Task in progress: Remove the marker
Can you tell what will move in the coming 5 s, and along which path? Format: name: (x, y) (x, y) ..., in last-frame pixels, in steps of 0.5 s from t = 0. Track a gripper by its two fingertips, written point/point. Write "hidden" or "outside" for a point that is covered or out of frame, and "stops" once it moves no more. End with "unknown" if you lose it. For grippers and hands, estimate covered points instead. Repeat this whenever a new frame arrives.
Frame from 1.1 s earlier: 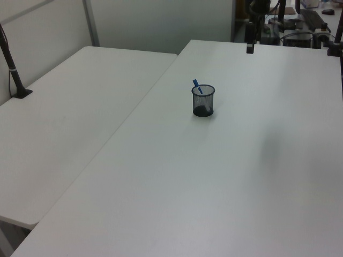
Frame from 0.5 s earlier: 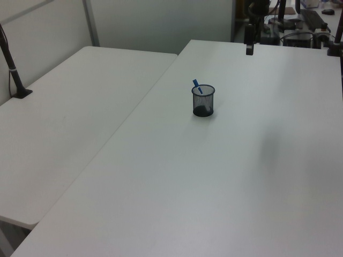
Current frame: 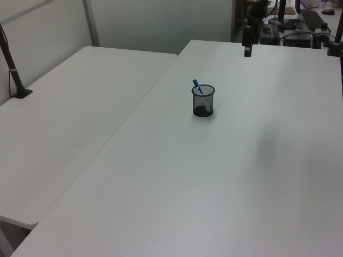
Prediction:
blue and white marker: (202, 96) (202, 96) (202, 96) (202, 96) (203, 95) (204, 93) (200, 71) (202, 76) (204, 100) (206, 129) (206, 133)
gripper: (255, 44)/(248, 56) (237, 55)/(228, 65) (214, 64)/(201, 72) (203, 72)/(192, 78) (198, 81)/(193, 84) (196, 80)/(193, 82) (192, 56)/(190, 57) (195, 52)/(192, 54) (192, 91)/(190, 93) (194, 112)/(191, 115) (195, 104)/(184, 115)

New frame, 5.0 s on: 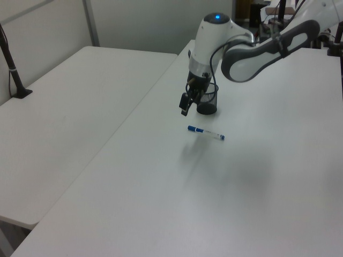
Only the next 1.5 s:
gripper: (196, 104)/(184, 114) (224, 71)/(212, 83) (250, 51)/(243, 63) (263, 47)/(258, 59)

